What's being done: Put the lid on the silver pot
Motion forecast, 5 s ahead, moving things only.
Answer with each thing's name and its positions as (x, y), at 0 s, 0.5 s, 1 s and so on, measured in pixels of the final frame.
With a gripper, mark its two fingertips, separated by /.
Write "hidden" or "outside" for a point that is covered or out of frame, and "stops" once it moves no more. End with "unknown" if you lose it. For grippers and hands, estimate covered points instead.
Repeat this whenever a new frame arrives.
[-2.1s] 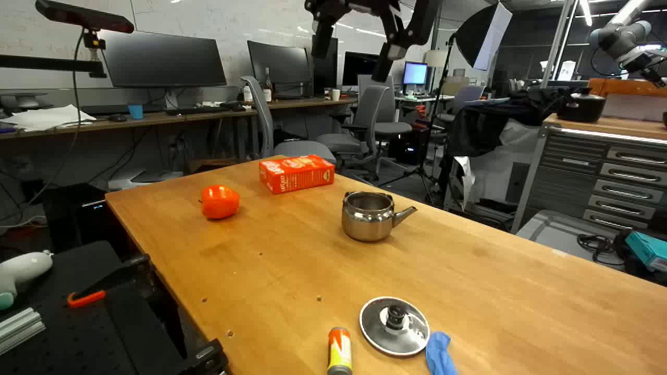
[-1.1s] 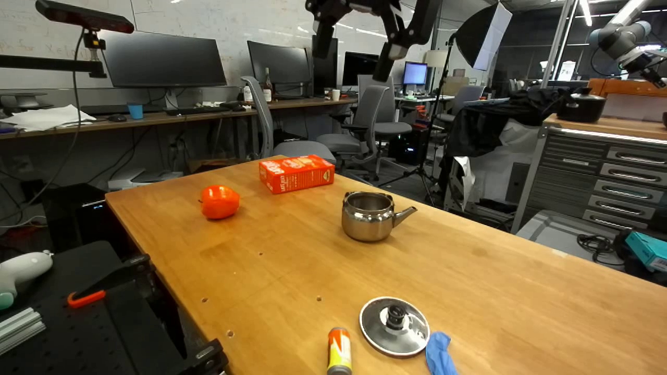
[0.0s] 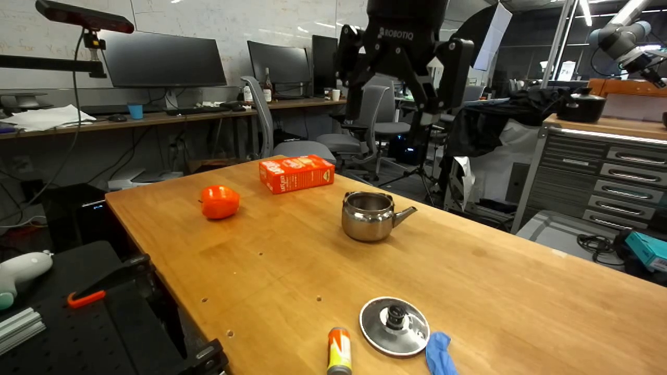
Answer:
gripper: (413, 145)/(354, 123) (409, 181)/(350, 153) (427, 225)/(363, 190) (438, 257)/(369, 221) (441, 269)/(372, 236) (446, 282)/(379, 250) (448, 303)/(383, 270) (447, 334)/(377, 300) (434, 336)/(367, 305) (430, 324)/(365, 299) (425, 325)/(362, 303)

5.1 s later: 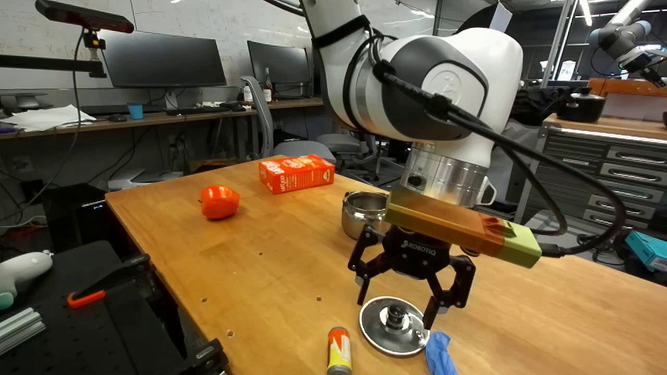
silver lid with black knob: (394, 326) (390, 324) (391, 324) (394, 301) (396, 277) (386, 244) (368, 207) (365, 178) (369, 169) (373, 164) (375, 173)
gripper: (424, 326)/(362, 304) (404, 323)/(377, 315) (400, 321)/(382, 315) (401, 304)/(383, 298) (406, 275)/(387, 270) (395, 241)/(377, 236) (375, 203)/(359, 199) (370, 170)/(355, 166) (369, 157)/(356, 153) (380, 161)/(368, 157) (381, 172)/(369, 167)

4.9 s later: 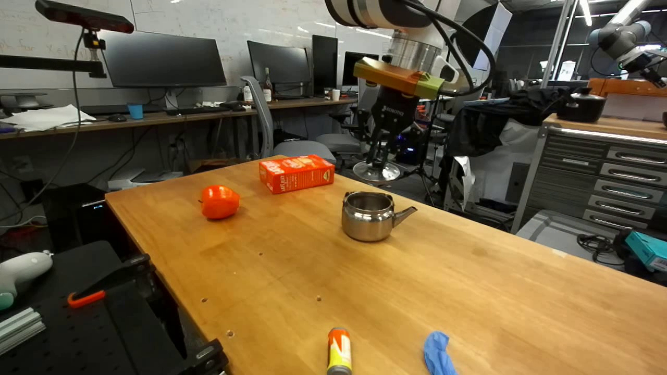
silver lid with black knob: (376, 170) (372, 179) (373, 185) (374, 188) (375, 191) (377, 191) (377, 192) (377, 192) (377, 192) (373, 196) (371, 198)
gripper: (382, 169)/(371, 164) (379, 178)/(368, 172) (380, 183)/(369, 177) (379, 186)/(369, 180) (382, 189)/(371, 183) (385, 189)/(374, 184) (384, 189)/(373, 185) (384, 189)/(373, 185) (383, 190)/(372, 185) (380, 194)/(369, 189) (378, 196)/(367, 191)

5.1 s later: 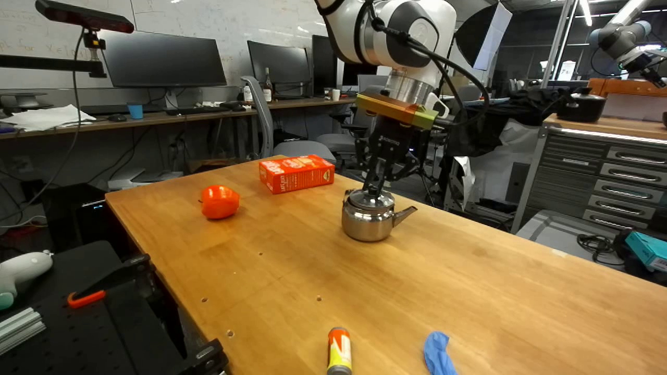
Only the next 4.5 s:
gripper: (378, 196)/(367, 191) (377, 194)/(366, 190) (374, 194)/(363, 191) (370, 196)/(359, 192) (369, 202)/(358, 198) (376, 214)/(356, 202) (380, 214)/(343, 194) (366, 203)/(329, 187) (356, 192)/(317, 180) (349, 191)/(311, 179)

